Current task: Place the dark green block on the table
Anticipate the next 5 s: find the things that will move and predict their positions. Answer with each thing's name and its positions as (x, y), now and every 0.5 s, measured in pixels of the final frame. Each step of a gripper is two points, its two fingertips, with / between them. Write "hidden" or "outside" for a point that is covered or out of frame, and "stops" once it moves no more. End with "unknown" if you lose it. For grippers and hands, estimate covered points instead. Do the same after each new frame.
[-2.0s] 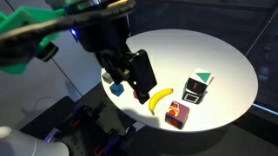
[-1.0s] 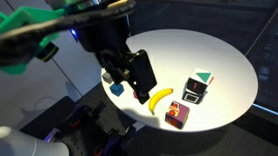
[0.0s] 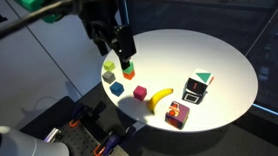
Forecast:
gripper: (126, 69)/(106, 57) (125, 66)/(107, 54) (137, 69)/(120, 58) (140, 67)/(123, 56) (140, 65)/(123, 55) (139, 56)/(122, 48) (141, 52)/(123, 46) (138, 52)/(121, 48) (135, 54)/(118, 50) (135, 54)/(118, 51) (133, 56)/(117, 53)

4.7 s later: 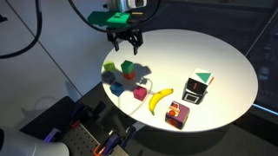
dark green block: (127, 67) (127, 67) (127, 67) (127, 67) (127, 67) (127, 67) (127, 67) (127, 67) (127, 66) (125, 62) (126, 58)
gripper: (135, 54)/(118, 51) (133, 56)/(116, 53) (132, 55)/(118, 53) (131, 57)/(118, 54) (133, 60)/(120, 56) (133, 64)/(121, 60) (133, 65)/(121, 61) (132, 67)/(122, 63) (131, 66)/(124, 64) (128, 61)/(121, 59) (129, 57)/(122, 55)

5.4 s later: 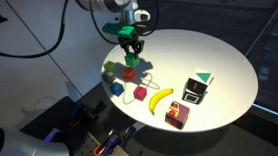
dark green block: (132, 60) (136, 66) (139, 68) (143, 70) (145, 71) stops
gripper: (136, 59)/(128, 56) (140, 65)/(133, 63) (145, 70)/(138, 67) (150, 71)/(143, 68) (149, 68)/(142, 66) (149, 67)/(142, 65) (149, 69)/(142, 66) (152, 68)/(140, 63) (150, 62)/(139, 57) (145, 56)/(133, 52) (137, 59)/(124, 55)

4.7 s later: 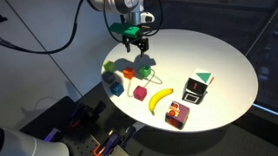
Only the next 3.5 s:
gripper: (142, 57)/(129, 53) (133, 61)/(120, 56) (126, 61)/(112, 56) (122, 56)/(108, 51) (119, 51)/(106, 45) (116, 50)/(103, 44) stops

